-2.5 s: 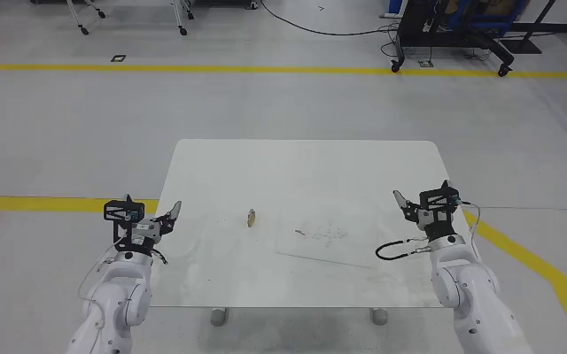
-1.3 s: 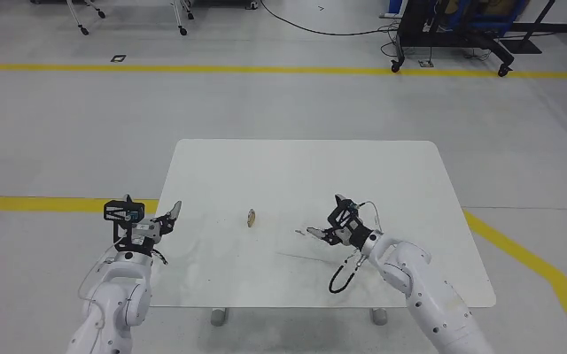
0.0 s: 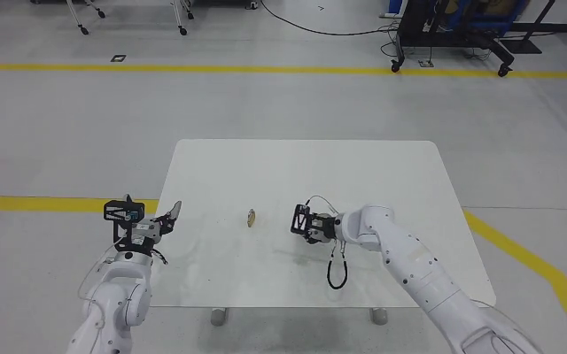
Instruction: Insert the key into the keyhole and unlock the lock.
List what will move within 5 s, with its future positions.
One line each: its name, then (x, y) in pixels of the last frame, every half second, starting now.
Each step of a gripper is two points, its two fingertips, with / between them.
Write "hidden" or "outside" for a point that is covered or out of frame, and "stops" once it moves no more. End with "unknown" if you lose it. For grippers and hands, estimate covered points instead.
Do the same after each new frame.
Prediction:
small silver key: hidden (301, 219) (307, 213) (314, 206) (318, 201) (311, 203) (299, 197) (290, 198) stops
robot's left gripper: (126, 198)/(184, 204) (126, 198)/(184, 204) (126, 198)/(184, 204) (201, 178)/(247, 201) (249, 187)/(273, 211) (253, 184)/(252, 195) (274, 192)/(261, 203) (285, 198)/(281, 203) (287, 202)/(285, 206) (284, 200)/(284, 200) (278, 193)/(278, 193)
robot's right gripper: (294, 230)/(294, 229) (298, 219)/(299, 218) (306, 213)/(306, 212) (306, 213)/(306, 212) (327, 198)/(327, 197) (319, 201)/(319, 201) (304, 190)/(304, 190) (291, 194)/(291, 194) (290, 196)/(290, 196) (289, 197)/(289, 197) (287, 207)/(288, 198)

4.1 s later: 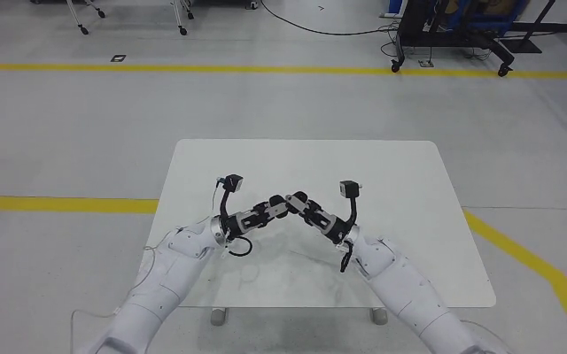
small silver key: (288, 199) (288, 200) (289, 201) (289, 203) (298, 216) (298, 217) (316, 206) (342, 189) (348, 187) stops
robot's left gripper: (287, 203)/(286, 206) (284, 199)/(284, 200) (278, 193)/(278, 193) (287, 201)/(287, 201) (297, 215)/(297, 215) (299, 217)/(299, 217) (297, 213)/(296, 217) (291, 212)/(289, 221) (243, 185)/(257, 215) (240, 206)/(267, 237) (244, 208)/(262, 227)
robot's right gripper: (289, 197)/(289, 197) (287, 199)/(287, 199) (288, 209)/(290, 198) (291, 216)/(296, 201) (303, 227)/(303, 217) (299, 215)/(300, 214) (307, 208)/(307, 208) (357, 184)/(357, 184) stops

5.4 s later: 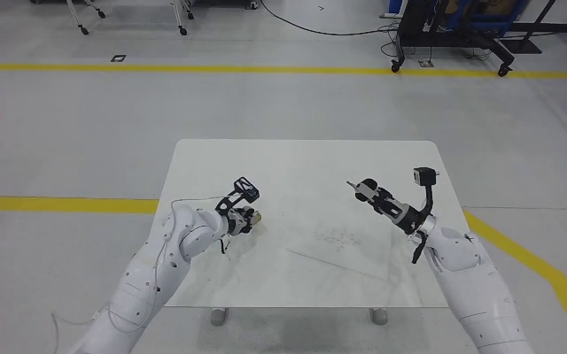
small silver key: (352, 185) (352, 185) (352, 185) (352, 185) (352, 185) (352, 185) (352, 185) (340, 188) (313, 187) (298, 187) (293, 198)
brass padlock: (255, 218) (259, 215) (259, 216) (260, 215) (255, 204) (255, 201) (259, 194) (263, 196) (266, 194) (268, 195) (271, 201)
robot's left gripper: (254, 217)/(255, 218) (258, 215)/(258, 215) (256, 213)/(261, 218) (262, 215)/(262, 215) (257, 193)/(257, 193) (257, 193)/(257, 193) (263, 185)/(263, 185) (265, 188)/(265, 188) (276, 190)/(276, 190) (270, 184)/(270, 184) (274, 193)/(274, 193)
robot's right gripper: (357, 184)/(357, 184) (357, 184)/(357, 184) (357, 184)/(357, 184) (357, 184)/(357, 184) (357, 184)/(357, 184) (357, 184)/(357, 184) (357, 184)/(357, 184) (353, 185)/(353, 185) (312, 189)/(312, 189) (307, 184)/(307, 184) (297, 203)/(297, 203)

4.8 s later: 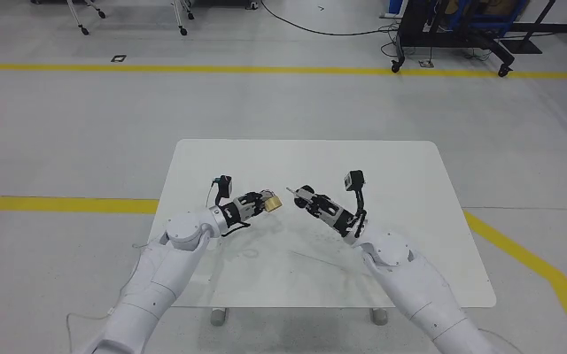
small silver key: (291, 191) (295, 209) (285, 213) stops
robot's right gripper: (296, 190)/(296, 190) (299, 206)/(299, 206) (289, 211)/(289, 211) (286, 211)/(286, 212) (286, 212)/(286, 212) (289, 208)/(289, 208) stops

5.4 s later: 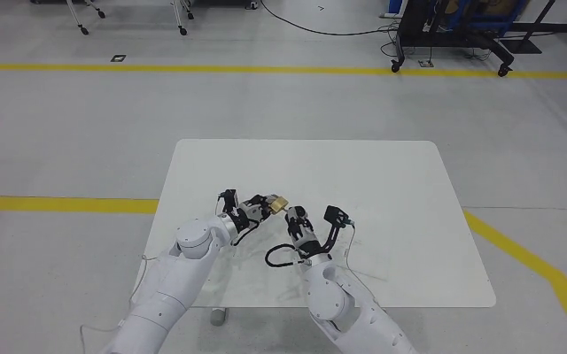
robot's right gripper: (290, 207)/(290, 207) (290, 206)/(290, 206) (293, 203)/(293, 203) (287, 207)/(287, 207) (283, 211)/(283, 211) (288, 209)/(288, 209) (285, 217)/(285, 217) (284, 218)/(284, 218) (288, 214)/(288, 214) stops

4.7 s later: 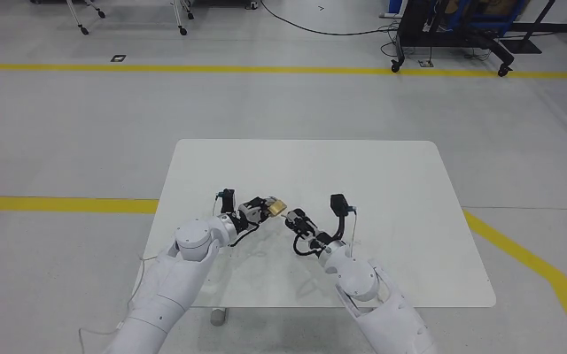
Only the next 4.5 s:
small silver key: (285, 217) (288, 212) (288, 212) (287, 212) (282, 215) (289, 227) (288, 231) (287, 230) (288, 225) (288, 221)
brass padlock: (276, 206) (277, 209) (276, 210) (275, 211) (273, 209) (273, 209) (277, 214) stops
robot's left gripper: (277, 199)/(277, 199) (279, 202)/(279, 202) (276, 201)/(276, 201) (277, 204)/(277, 204) (274, 203)/(274, 202) (273, 200)/(273, 200) (281, 208)/(281, 208) stops
robot's right gripper: (288, 211)/(288, 212) (289, 208)/(289, 209) (293, 202)/(293, 203) (289, 206)/(289, 206) (281, 215)/(281, 215) (289, 223)/(289, 223) (287, 233)/(287, 233) (286, 229)/(286, 229) (287, 224)/(287, 224) (288, 221)/(288, 221)

